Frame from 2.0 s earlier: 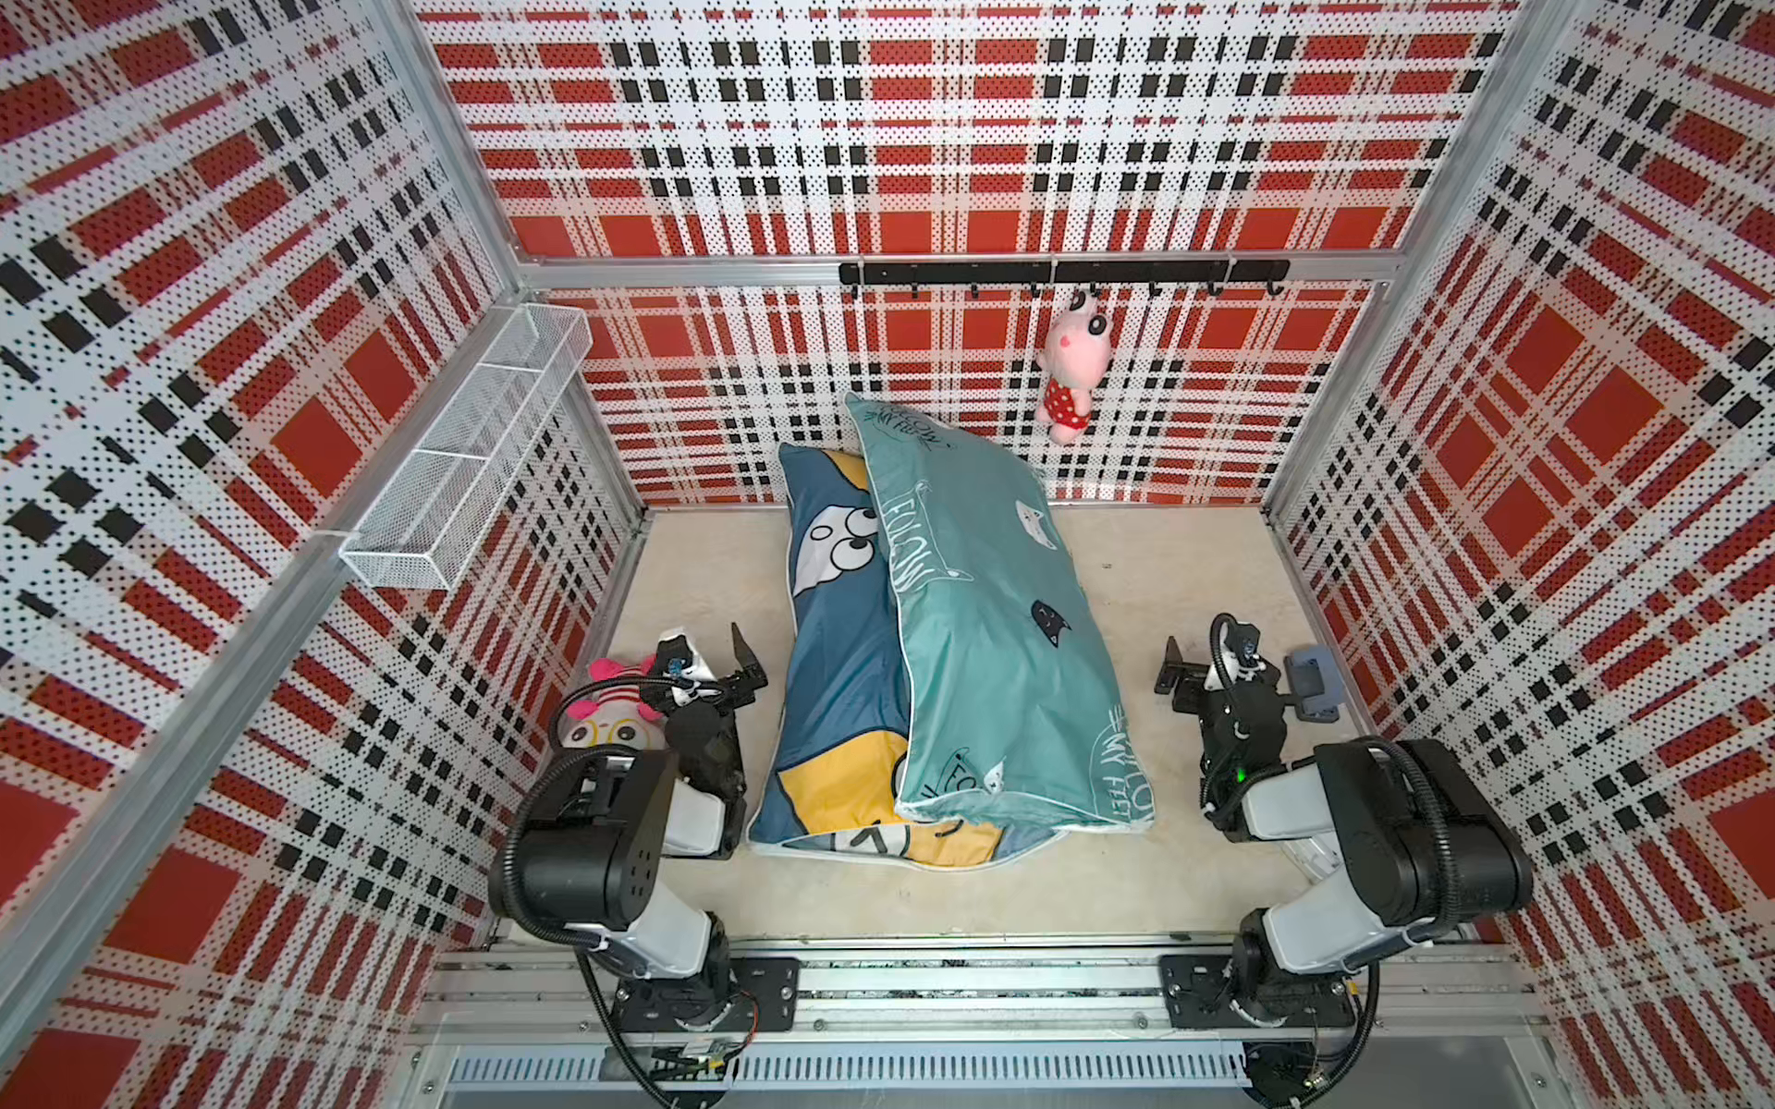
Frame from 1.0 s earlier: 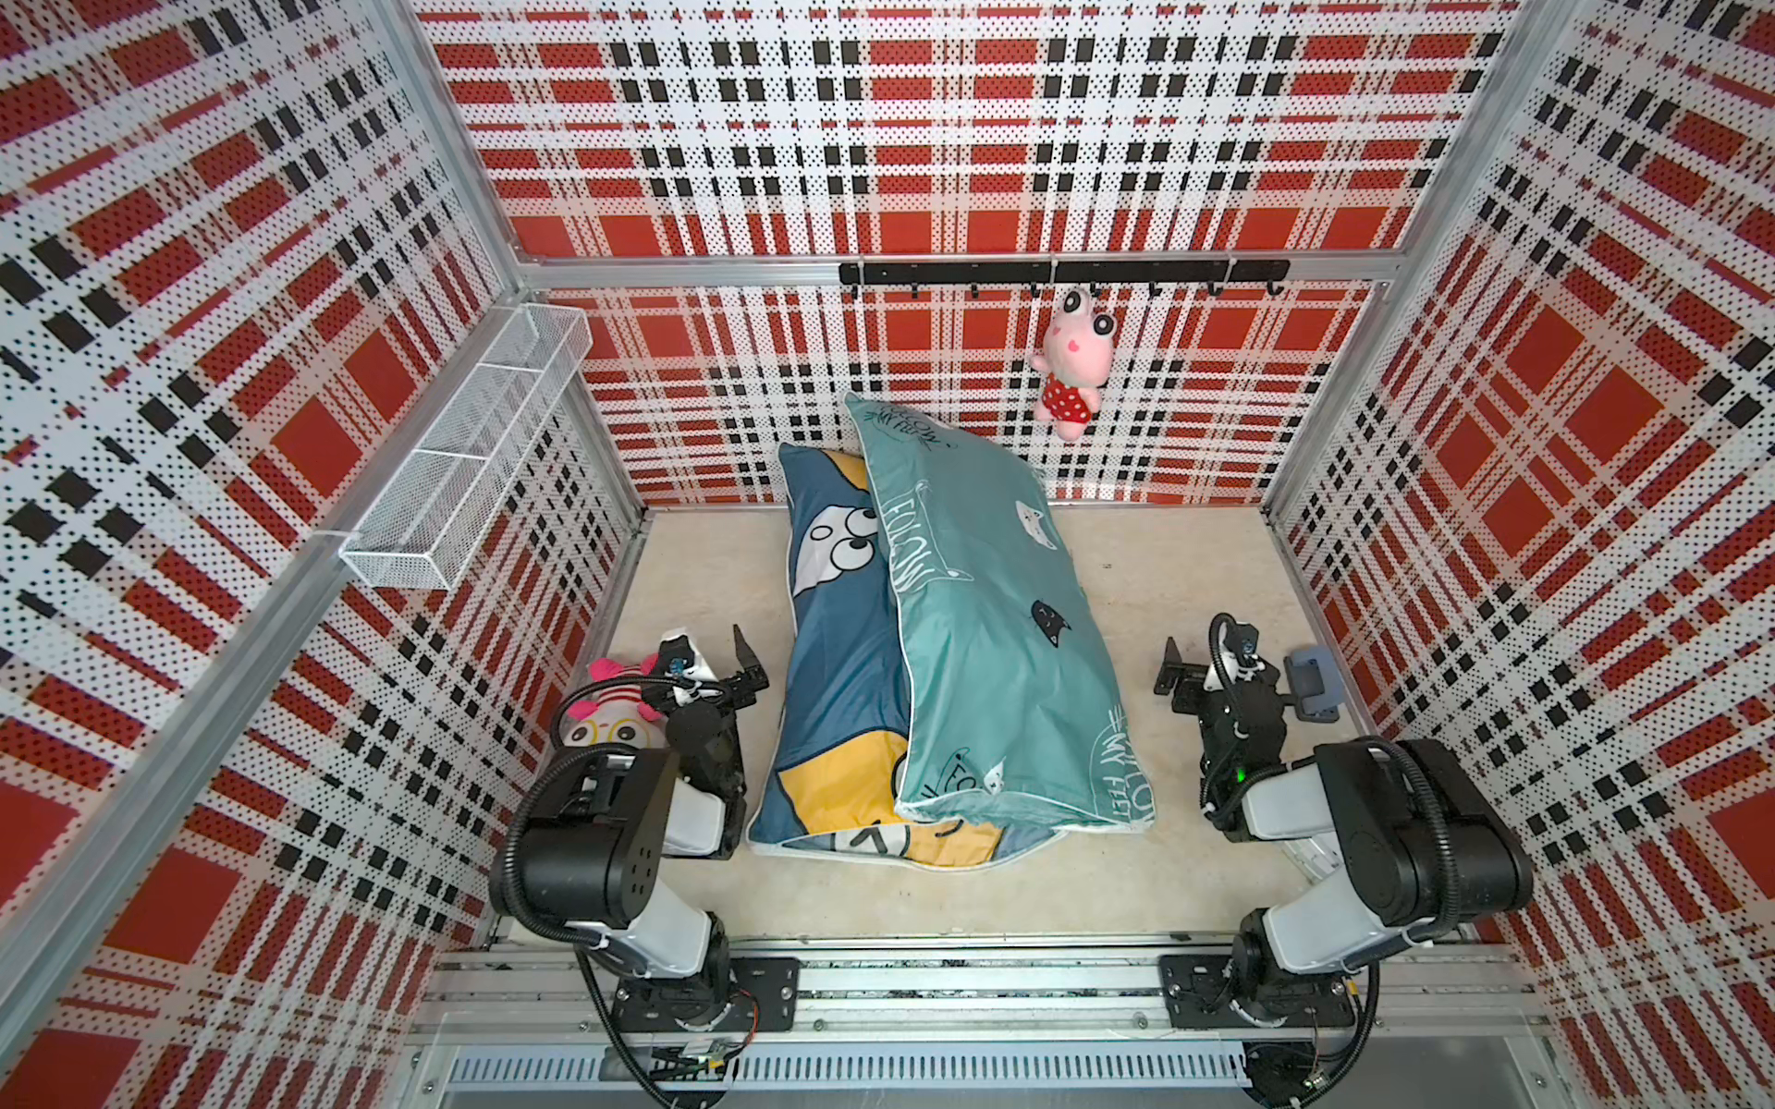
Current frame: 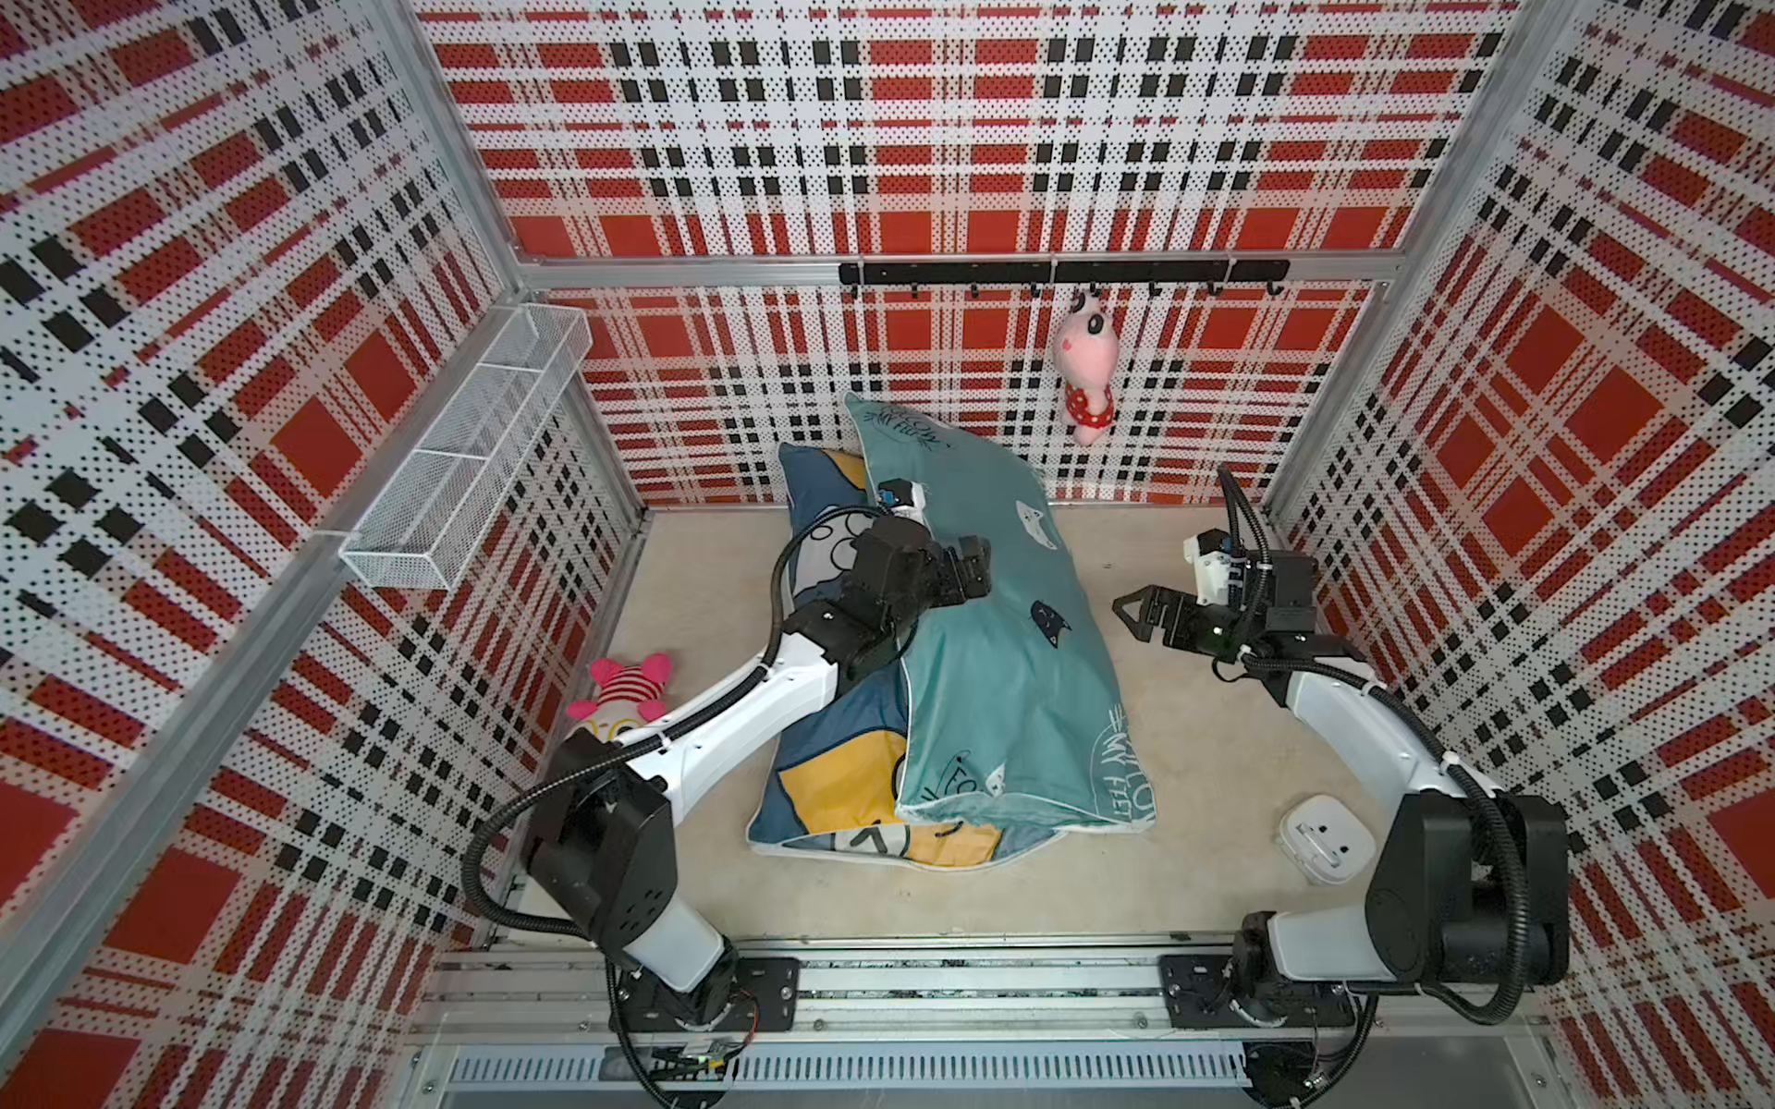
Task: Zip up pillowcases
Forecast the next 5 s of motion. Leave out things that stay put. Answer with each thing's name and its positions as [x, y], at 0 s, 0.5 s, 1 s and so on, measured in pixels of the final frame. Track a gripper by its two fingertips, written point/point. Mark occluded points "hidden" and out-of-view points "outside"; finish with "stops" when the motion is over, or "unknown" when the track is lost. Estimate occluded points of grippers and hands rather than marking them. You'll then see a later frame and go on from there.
teal cat-print pillow: [998, 632] [998, 632] [996, 632] [992, 632] [1032, 638] [1103, 647] [1142, 652] [1061, 640] [1017, 640] stops
blue cartoon pillow: [904, 663] [904, 663] [904, 663] [904, 663] [905, 663] [906, 663] [894, 660] [830, 645] [782, 638] stops
robot's left gripper: [921, 554]/[987, 544] [896, 544]/[967, 531] [919, 563]/[968, 553] [930, 568]/[937, 566] [951, 557]/[958, 556] [1130, 548]/[1138, 548] [1082, 625]/[1089, 625] [962, 614]/[967, 613] [911, 603]/[916, 601] stops
robot's right gripper: [1116, 604]/[1166, 615] [1109, 597]/[1155, 609] [1093, 585]/[1131, 598] [1049, 601]/[1079, 614] [1059, 595]/[1061, 596] [1195, 554]/[1198, 555] [1168, 589]/[1172, 590] [1083, 592]/[1086, 593] [1042, 590]/[1053, 596] [1097, 681]/[1144, 699] [1085, 701]/[1128, 714]

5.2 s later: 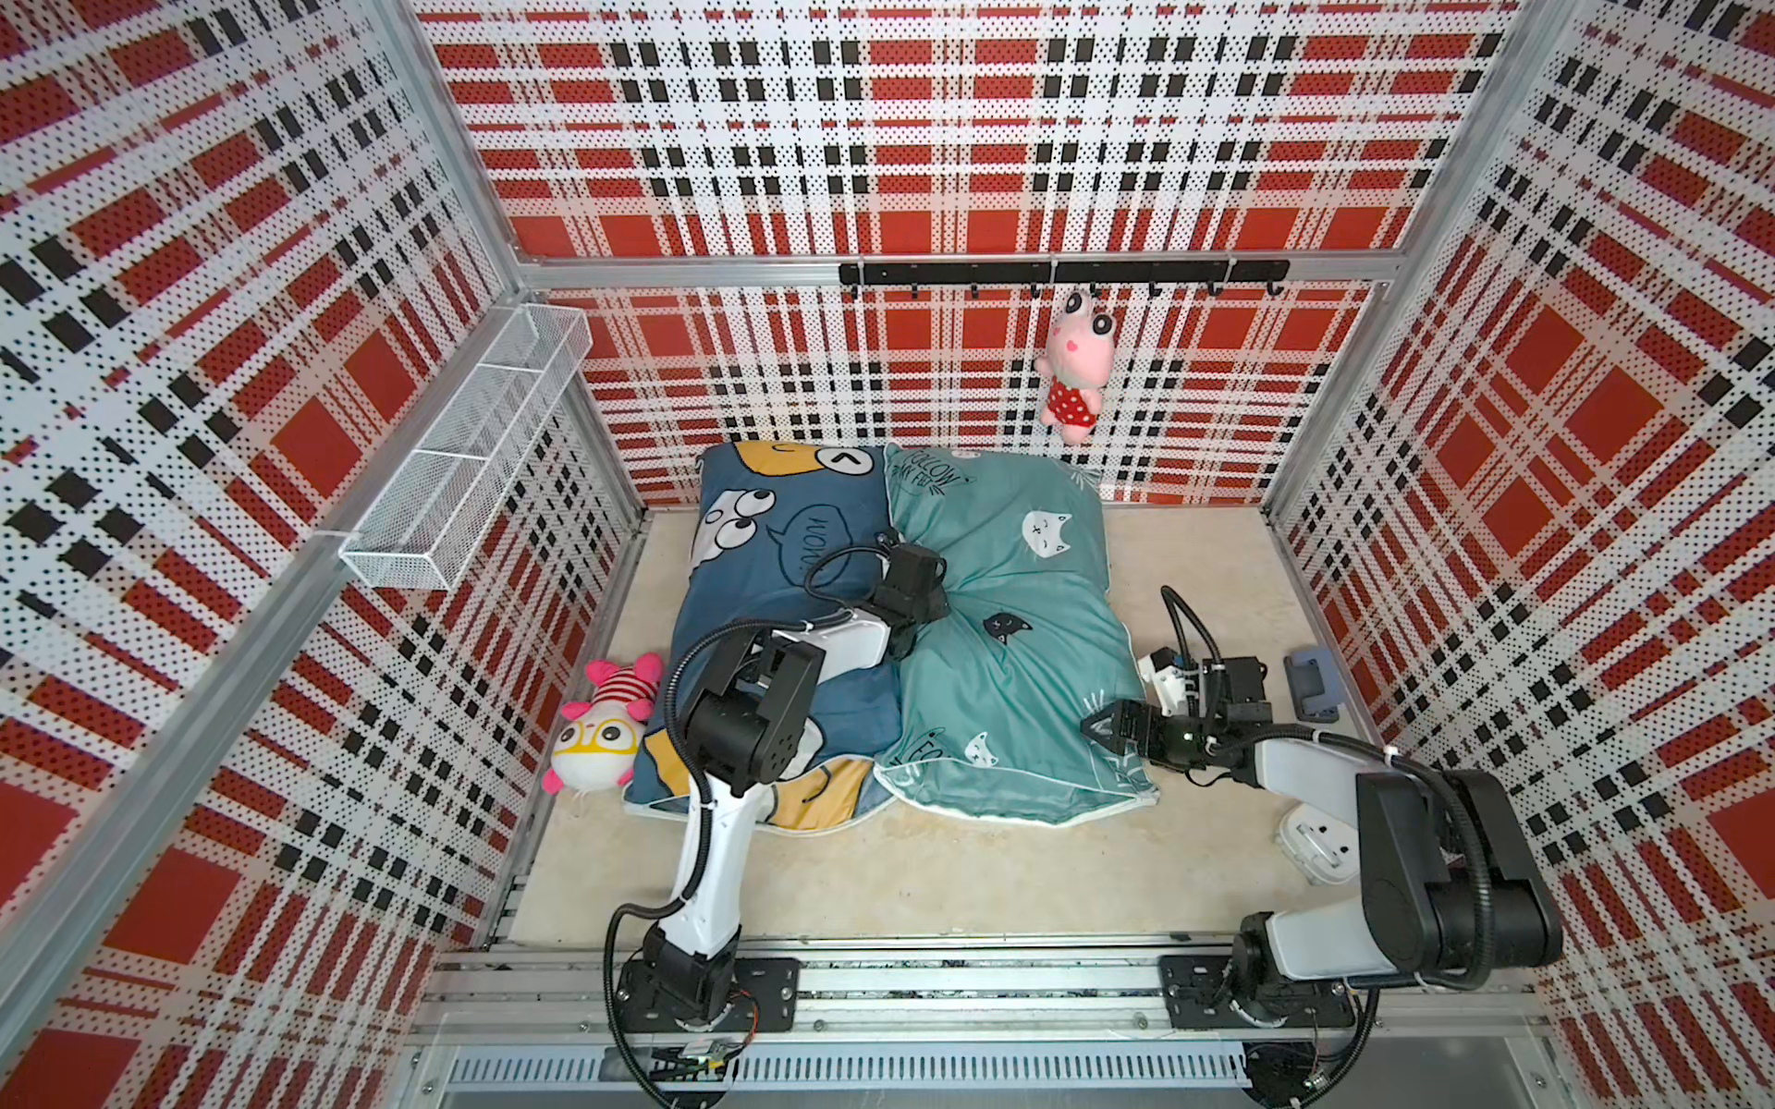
robot's left gripper: [919, 591]/[924, 589] [921, 589]/[926, 587] [920, 589]/[926, 587] [920, 589]/[925, 587] [920, 589]/[925, 587] [901, 594]/[939, 579] [946, 552]/[1009, 540] [1050, 764]/[1095, 755] [1099, 779]/[1120, 759] [1111, 784]/[1125, 762] [1120, 779]/[1132, 759]
robot's right gripper: [1081, 727]/[1122, 740] [1097, 769]/[1132, 794] [1119, 765]/[1141, 787] [1133, 790]/[1144, 802] [1140, 796]/[1149, 805] [1150, 780]/[1153, 783] [1148, 774]/[1151, 777] [1142, 768]/[1144, 770] [1136, 762]/[1138, 765] stops

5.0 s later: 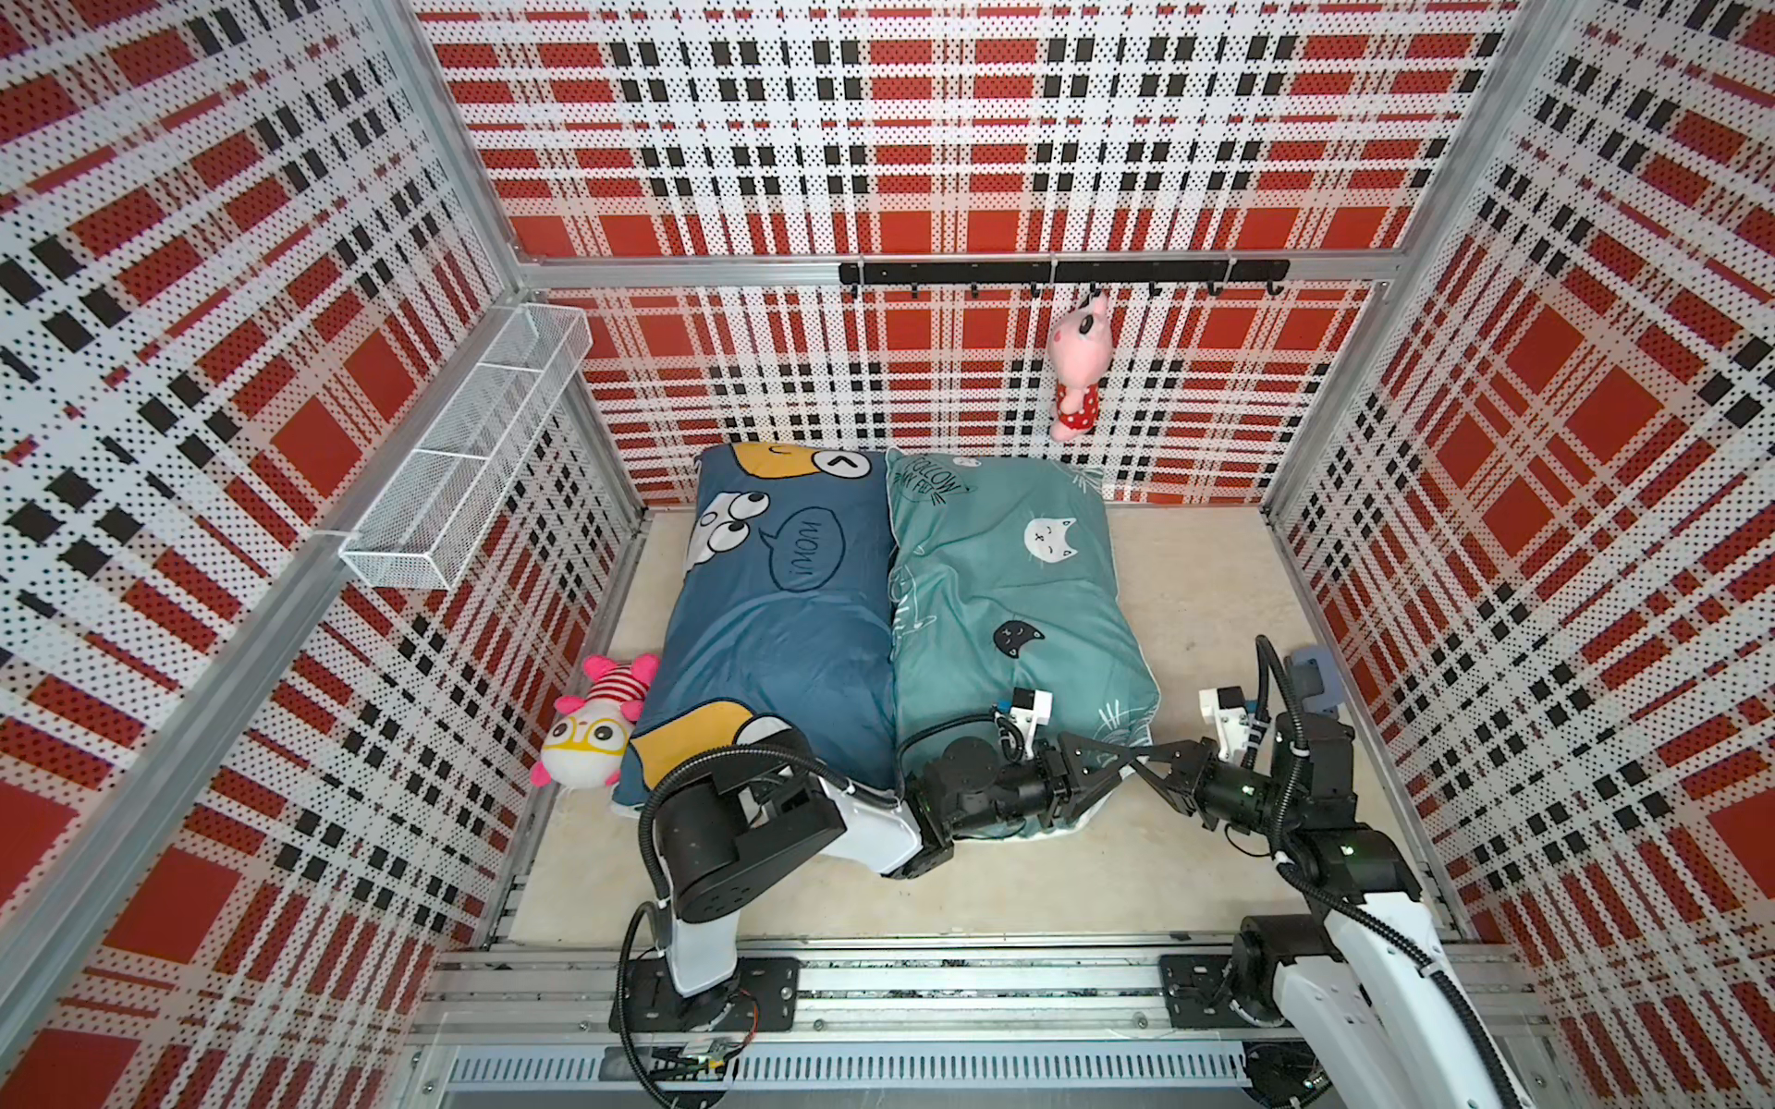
robot's left gripper: [1120, 779]/[1132, 759] [1119, 780]/[1129, 762] [1115, 779]/[1122, 765] [1117, 776]/[1122, 764] [1115, 780]/[1122, 766] [1116, 779]/[1121, 769] [1116, 778]/[1119, 771] [1116, 777]/[1116, 775] stops
robot's right gripper: [1125, 756]/[1127, 759] [1113, 758]/[1115, 761] [1116, 756]/[1117, 758] [1116, 755]/[1117, 757] [1115, 756]/[1116, 758] [1115, 756]/[1116, 758] [1115, 756]/[1116, 758] [1115, 756]/[1116, 758] [1129, 747]/[1131, 749] [1153, 736]/[1156, 739] [1163, 714]/[1166, 716]

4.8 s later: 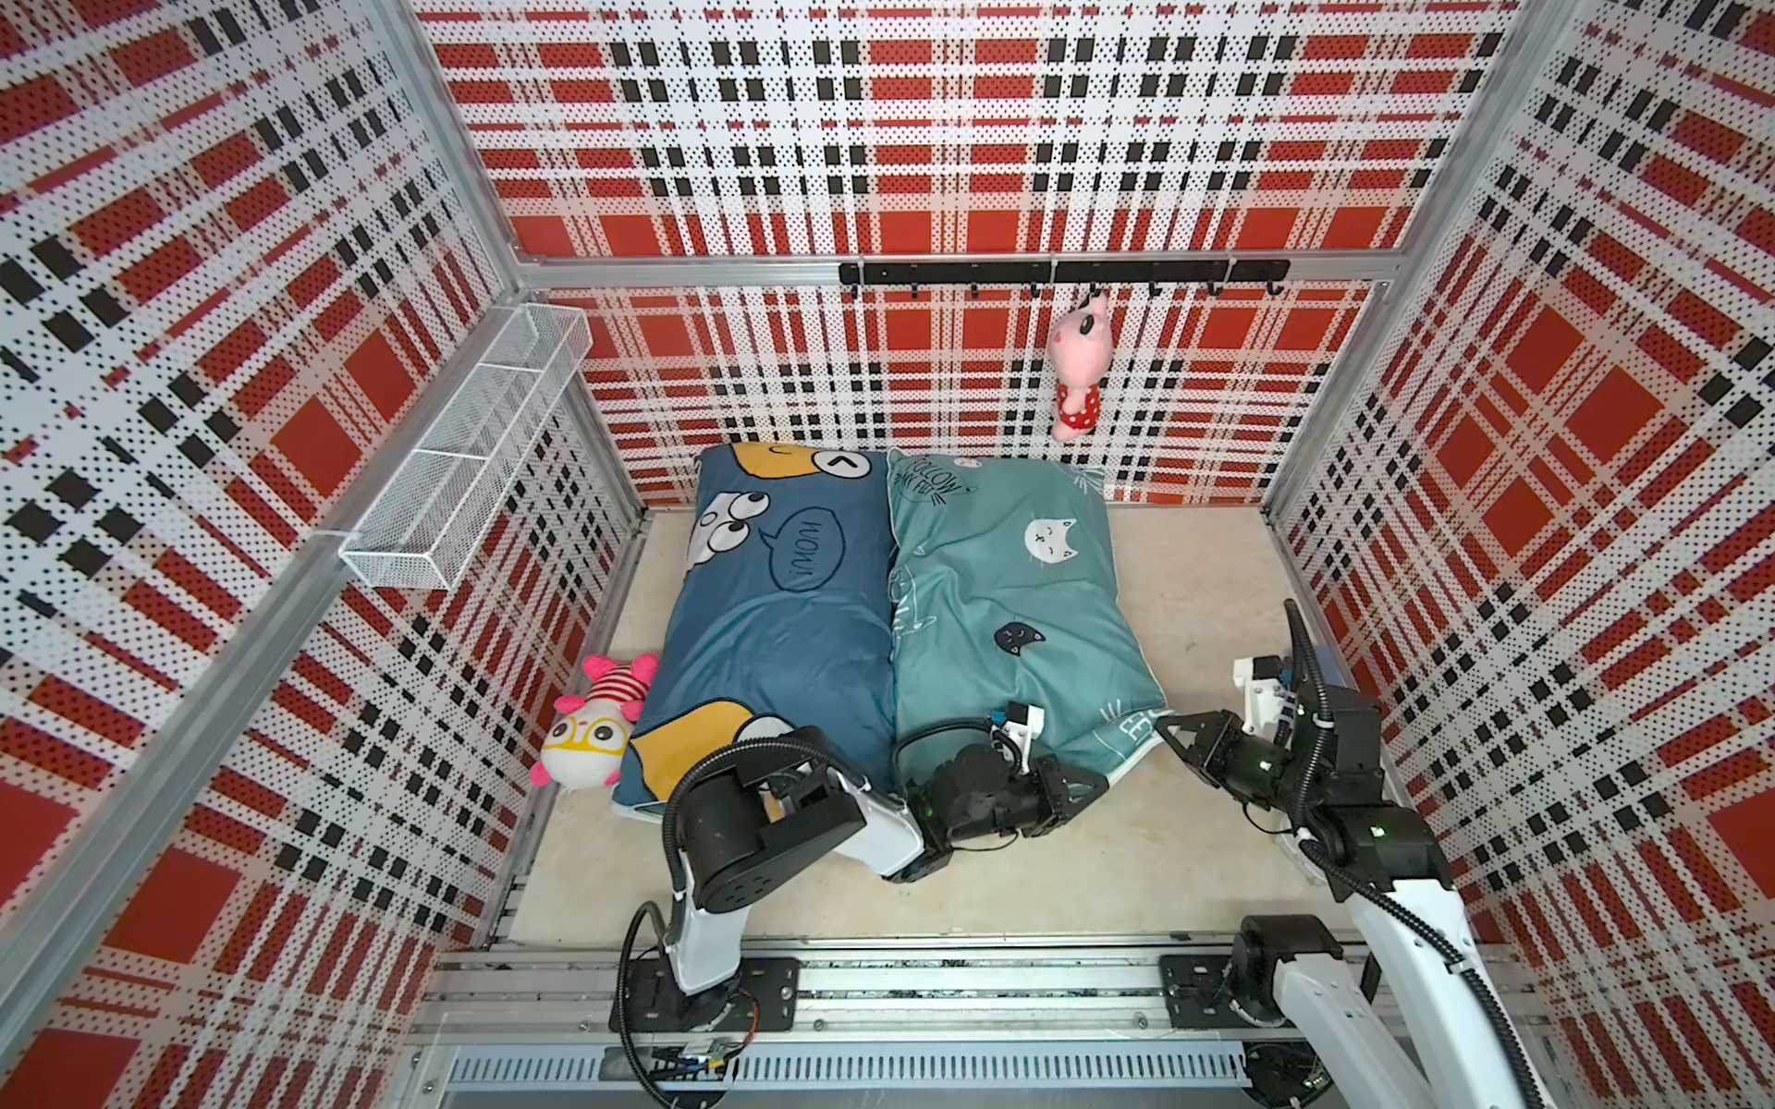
robot's left gripper: [1107, 788]/[1108, 788] [1095, 773]/[1096, 772] [1079, 779]/[1080, 778] [1076, 777]/[1077, 777] [1100, 755]/[1100, 754] [1108, 742]/[1109, 741] [1109, 731]/[1110, 729] [1109, 724]/[1109, 723] [1116, 719]/[1117, 718] [1121, 727]/[1121, 726] [1092, 738]/[1093, 737]
robot's right gripper: [1159, 723]/[1162, 725] [1171, 704]/[1173, 706] [1188, 706]/[1191, 709] [1174, 694]/[1194, 710] [1117, 779]/[1142, 793] [1070, 784]/[1084, 793] [1061, 755]/[1073, 762] [1051, 738]/[1053, 739] [1057, 751]/[1058, 751] [1050, 763]/[1051, 764] [1057, 794]/[1078, 802]

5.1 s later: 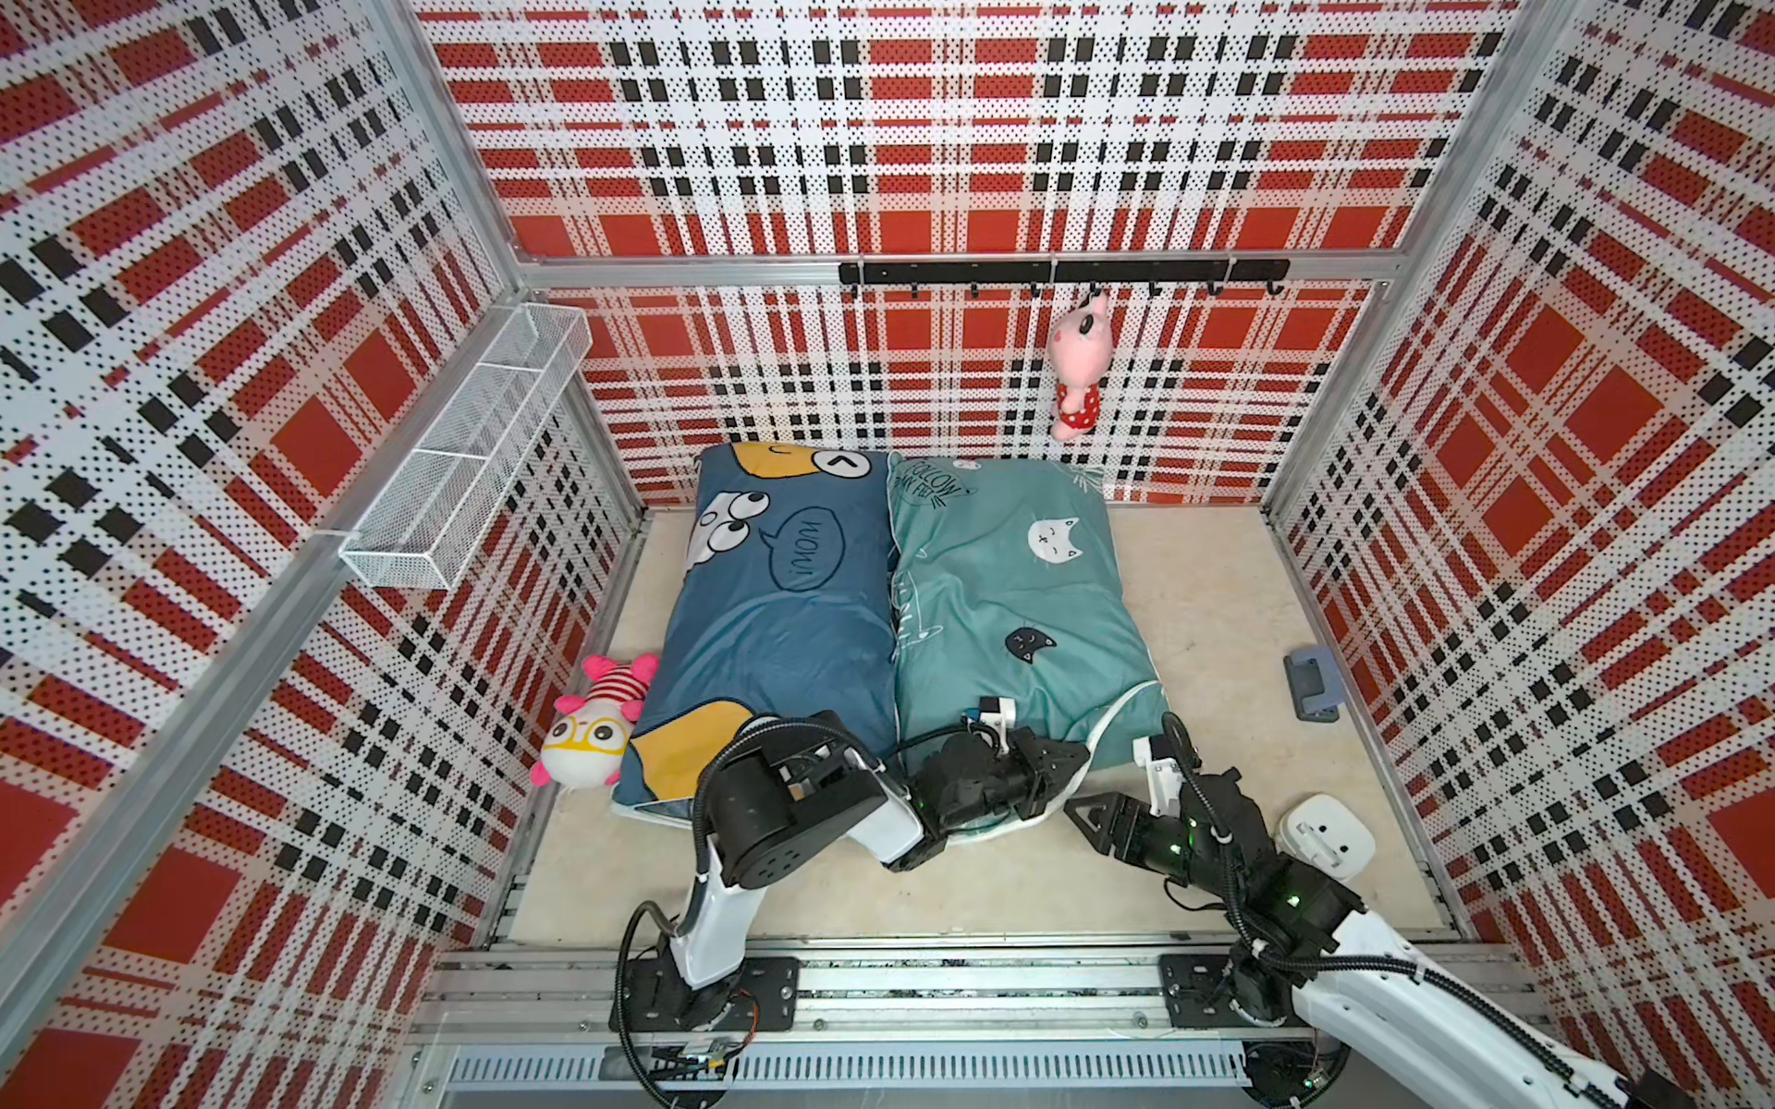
robot's left gripper: [1088, 756]/[1089, 755] [1093, 812]/[1094, 811] [1095, 809]/[1096, 808] [1095, 807]/[1095, 806] [1093, 809]/[1094, 808] [1094, 797]/[1095, 796] [1058, 798]/[1059, 797] [1026, 800]/[1026, 799] [1021, 796]/[1022, 795] [1048, 759]/[1049, 758] [1061, 747]/[1062, 746]
robot's right gripper: [1066, 807]/[1091, 817] [1111, 784]/[1137, 801] [1097, 793]/[1115, 805] [1110, 792]/[1112, 793] [1103, 785]/[1113, 791] [1121, 782]/[1124, 784] [1137, 785]/[1140, 786] [1143, 773]/[1146, 774] [1144, 762]/[1147, 764] [1097, 782]/[1117, 788] [1037, 793]/[1051, 798]

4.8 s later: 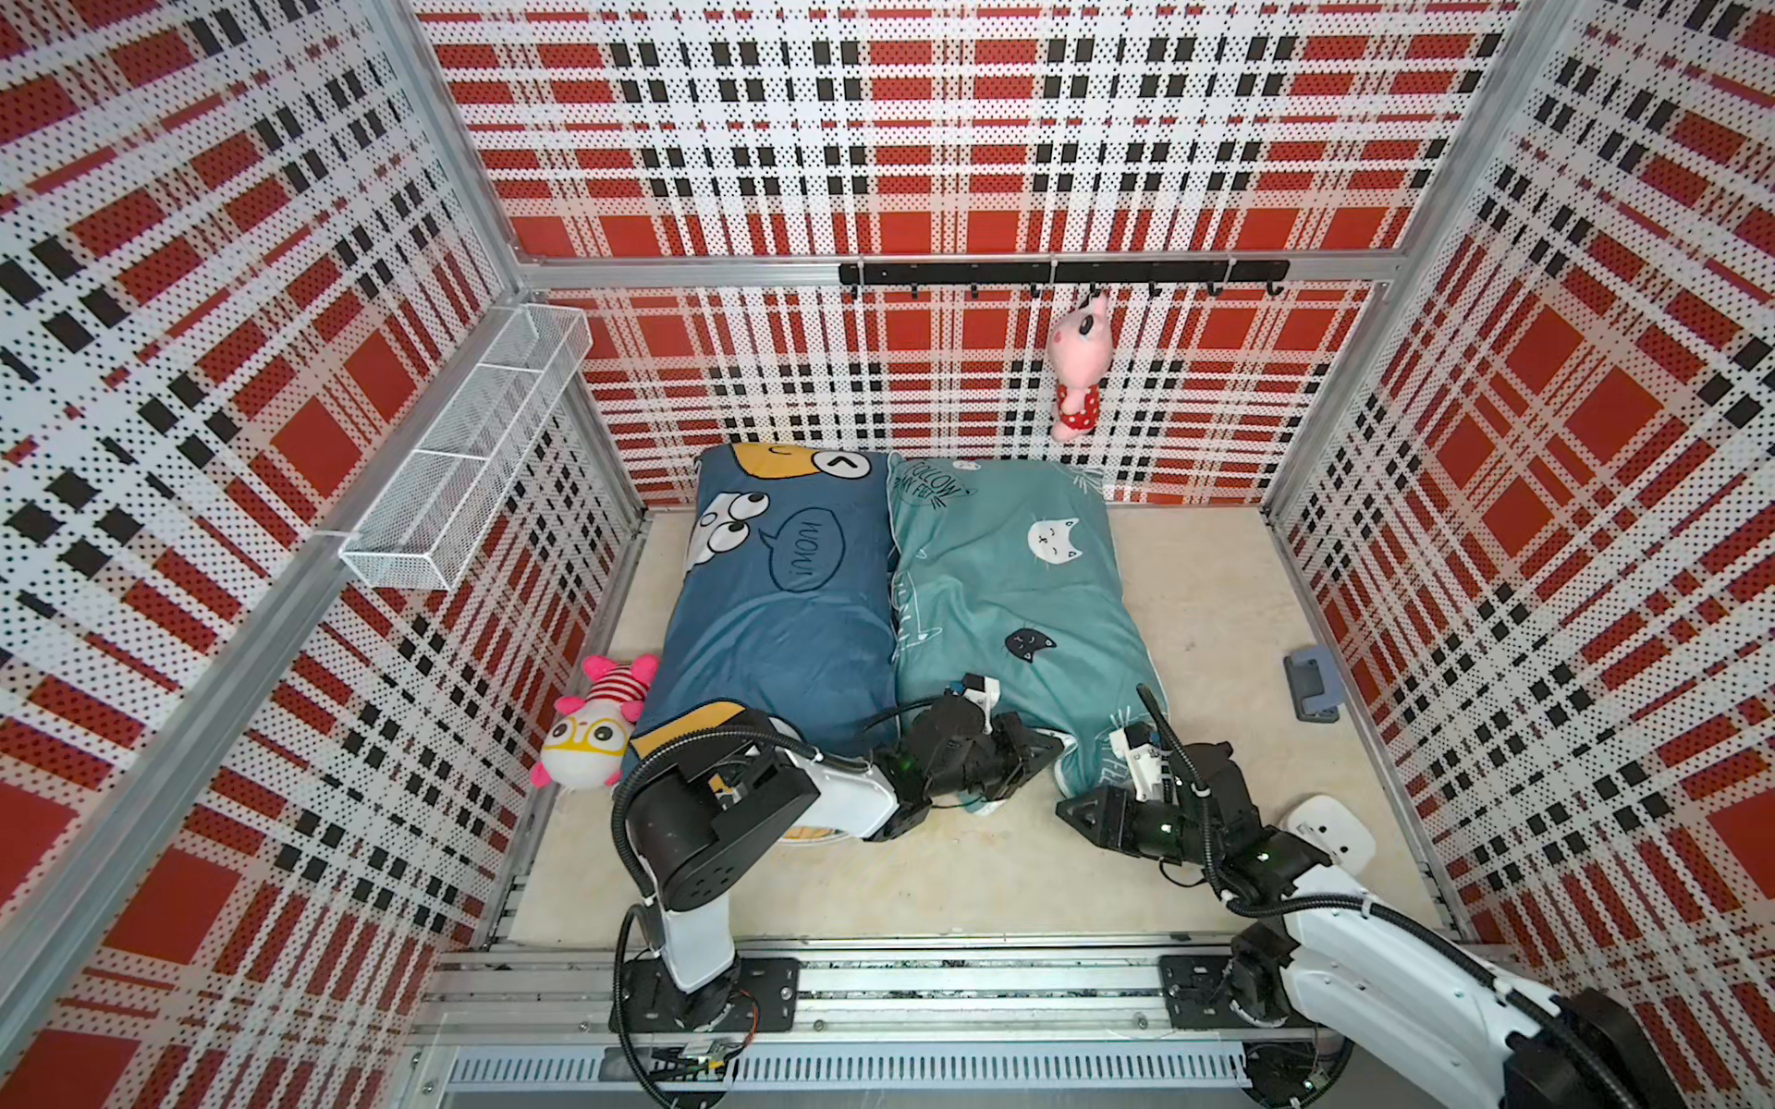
robot's left gripper: [1061, 747]/[1062, 746] [1064, 742]/[1064, 741] [1062, 738]/[1063, 737] [1060, 744]/[1060, 743] [1062, 750]/[1063, 749] [1030, 760]/[1031, 759] [1035, 790]/[1036, 789] [1044, 804]/[1045, 803] [1043, 805]/[1044, 804] [1027, 793]/[1028, 792] [979, 820]/[981, 819]
robot's right gripper: [1058, 808]/[1075, 814] [1019, 784]/[1032, 788] [1013, 772]/[1018, 773] [1015, 791]/[1017, 791] [1014, 802]/[1015, 802] [1010, 793]/[1023, 797] [1065, 804]/[1082, 813] [1053, 795]/[1071, 807] [1052, 784]/[1053, 786] [1056, 780]/[1057, 781] [1075, 769]/[1077, 769]

